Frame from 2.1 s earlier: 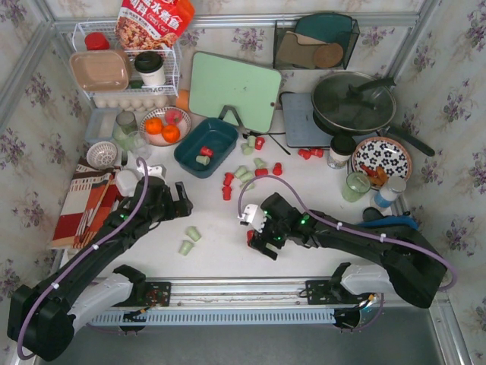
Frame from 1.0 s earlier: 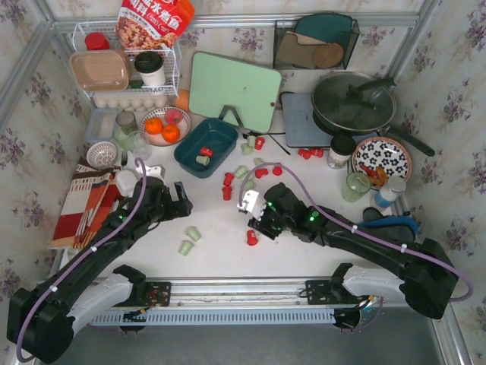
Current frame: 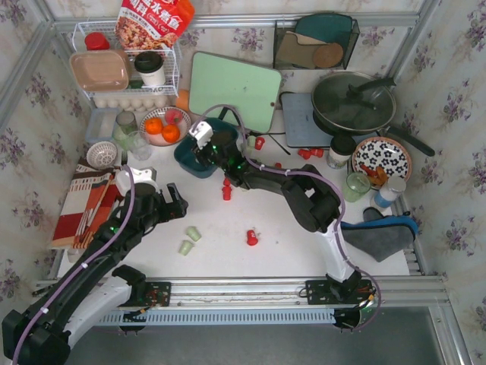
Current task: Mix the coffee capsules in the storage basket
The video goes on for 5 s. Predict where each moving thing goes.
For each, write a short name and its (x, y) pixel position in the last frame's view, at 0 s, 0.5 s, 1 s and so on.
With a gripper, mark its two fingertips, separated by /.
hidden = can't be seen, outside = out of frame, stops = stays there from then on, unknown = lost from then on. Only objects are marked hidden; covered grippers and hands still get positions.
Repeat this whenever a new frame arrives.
robot's right gripper: (193, 152)/(202, 144) (190, 158)/(206, 144) (194, 151)/(213, 137) (221, 160)/(243, 149) (247, 192)/(269, 183) (244, 219)/(260, 213) (247, 231)/(260, 226) (248, 236)/(259, 231) (250, 237)/(256, 235) (221, 196)/(228, 192) (203, 150)/(209, 148)

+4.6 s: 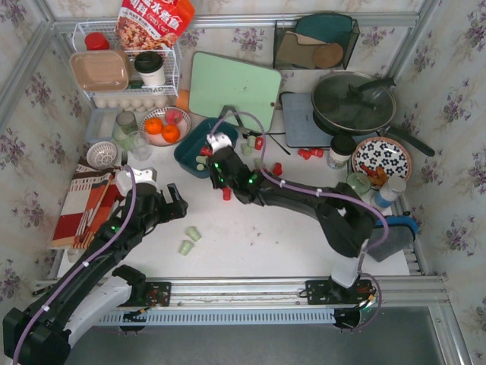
robot's left gripper: (162, 209)/(187, 204) (162, 209)/(186, 204) (162, 209)/(187, 204) (166, 212)/(190, 209) (171, 236)/(189, 235) (166, 251)/(182, 252) (173, 245)/(188, 248) (179, 251)/(188, 253) (184, 251)/(190, 252) (187, 239)/(193, 240) (195, 187)/(202, 189)
robot's right gripper: (211, 176)/(218, 173) (203, 146)/(209, 144) (197, 140)/(217, 134) (241, 140)/(268, 133) (279, 177)/(306, 173) (283, 190)/(309, 186) stops

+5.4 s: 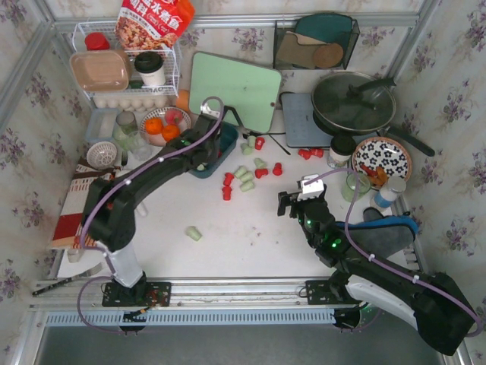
robot's left gripper: (206, 154)/(212, 155) (194, 160)/(204, 160) (186, 165)/(199, 165) (180, 208)/(194, 208) (177, 223)/(201, 230) (188, 226)/(207, 235) (188, 230)/(202, 236) (189, 232)/(203, 238) (193, 233)/(199, 236) (196, 196)/(206, 199) (197, 143)/(206, 144)

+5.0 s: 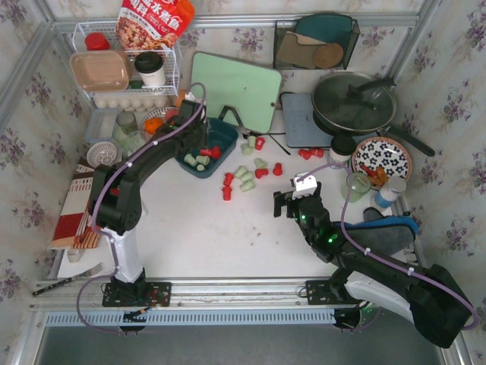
red coffee capsule: (226, 193) (226, 193) (226, 193) (226, 193) (226, 193) hidden hidden hidden hidden hidden (207, 146)
robot's left gripper: (196, 143)/(205, 144) (181, 151)/(204, 151) (160, 179)/(185, 172) (157, 201)/(181, 192) (166, 201)/(189, 193) stops
robot's right gripper: (275, 195)/(301, 188) (274, 195)/(300, 188) (273, 194)/(298, 187) (262, 186)/(288, 182) (223, 188)/(243, 186) (221, 194)/(231, 193) (221, 192)/(227, 191) (199, 158)/(206, 156) (196, 147)/(203, 145) (189, 146)/(207, 141) (217, 158)/(236, 154)

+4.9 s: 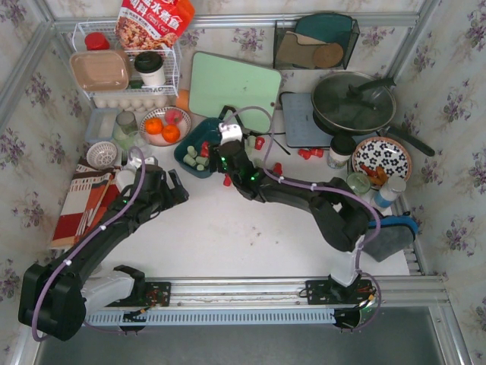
robot's right gripper: (212, 156)/(230, 151) (234, 176)/(254, 172) (233, 190)/(251, 181) (235, 189)/(254, 181) (233, 190)/(249, 182) (236, 190)/(248, 185) (215, 165)/(227, 160) (198, 153)/(209, 147) (195, 155)/(210, 148) (207, 155)/(223, 150) (223, 167)/(235, 167)

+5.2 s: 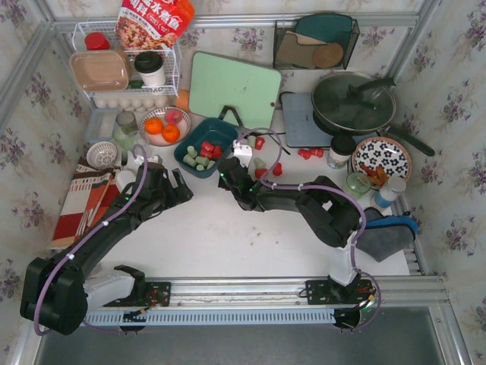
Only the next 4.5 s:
robot's left gripper: (170, 202)/(192, 194) (170, 202)/(191, 194) (169, 202)/(191, 194) (169, 202)/(191, 194) (169, 201)/(191, 193) (169, 201)/(192, 193) (175, 200)/(197, 194) (210, 194)/(230, 201) (251, 179)/(260, 188) (244, 177)/(253, 186)
robot's right gripper: (222, 175)/(233, 175) (223, 179)/(235, 180) (225, 181)/(235, 181) (226, 171)/(233, 170) (204, 145)/(211, 144) (202, 148)/(216, 145) (218, 150)/(236, 146) (271, 181)/(291, 178) (306, 185)/(328, 188) (305, 185)/(327, 187)

